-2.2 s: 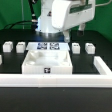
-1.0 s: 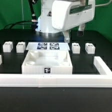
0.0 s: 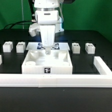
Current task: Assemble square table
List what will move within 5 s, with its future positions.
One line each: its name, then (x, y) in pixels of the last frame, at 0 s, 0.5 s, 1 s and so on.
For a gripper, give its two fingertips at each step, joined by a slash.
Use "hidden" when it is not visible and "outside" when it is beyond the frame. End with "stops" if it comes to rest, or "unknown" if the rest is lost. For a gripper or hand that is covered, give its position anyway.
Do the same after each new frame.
white square tabletop: (48, 62) (48, 62) (48, 63) (54, 64) (60, 66) (67, 67) (72, 67) (76, 68) stops
gripper: (48, 54)/(47, 48) (47, 57)/(47, 51) (47, 55)/(47, 54) (47, 55)/(47, 54) (50, 55)/(50, 55) (66, 59)/(66, 58) (72, 59)/(72, 59) (72, 61)/(71, 57) (72, 63)/(70, 56) (72, 61)/(71, 54) (80, 42)/(86, 38)

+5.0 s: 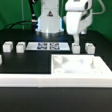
white tagged table leg: (90, 48) (90, 48) (90, 48) (90, 48) (90, 48) (90, 48) (90, 48) (92, 48) (93, 41) (94, 34) (95, 27)
gripper: (80, 42)/(86, 38) (86, 43)/(97, 39) (87, 44)/(101, 42) (86, 43)/(100, 42) (87, 46)/(101, 45) (85, 46)/(98, 47) (86, 46)/(96, 47) (88, 46)/(94, 47) (88, 41)/(94, 41) (86, 32)/(93, 32) (88, 29)/(95, 27)

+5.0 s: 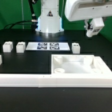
white tagged table leg: (95, 27) (94, 32) (95, 35) (96, 44) (97, 52) (99, 57) (99, 60) (99, 60) stops
gripper: (88, 29)/(95, 27) (88, 33)/(95, 32) (89, 38)/(98, 37) (88, 43)/(97, 42) (91, 58)/(99, 56) (93, 61)/(101, 59) (92, 64)/(100, 62) (89, 65)/(103, 62) (87, 65)/(105, 62) (90, 59)/(108, 55) (92, 60)/(110, 55)

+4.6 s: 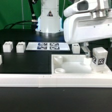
gripper: (92, 58)/(110, 54) (93, 59)/(111, 55) (92, 56)/(110, 50) (92, 61)/(110, 54) (96, 59)/(105, 57) (95, 58)/(106, 58) (94, 58)/(104, 60) (96, 56)/(103, 61) (97, 56)/(103, 61) (93, 56)/outside (89, 57)/(111, 55)

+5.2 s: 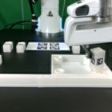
gripper: (90, 58)/outside (94, 58)/(104, 57) (92, 57)/(102, 59) (93, 56)/(98, 59) (93, 54)/(101, 59) (89, 56)/(110, 60) (88, 59)/(111, 58) (94, 59)/(105, 59) (94, 58)/(104, 60) (97, 57)/(102, 61) (97, 57)/(102, 62)

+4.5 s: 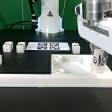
gripper: (97, 57)/(102, 61) (97, 57)/(102, 62) (92, 57)/(110, 62) (90, 58)/outside (95, 59)/(106, 60) (95, 59)/(105, 61) (99, 58)/(103, 62) (99, 58)/(102, 63) (94, 57)/(108, 64) (89, 58)/(111, 60) (93, 59)/(107, 60)

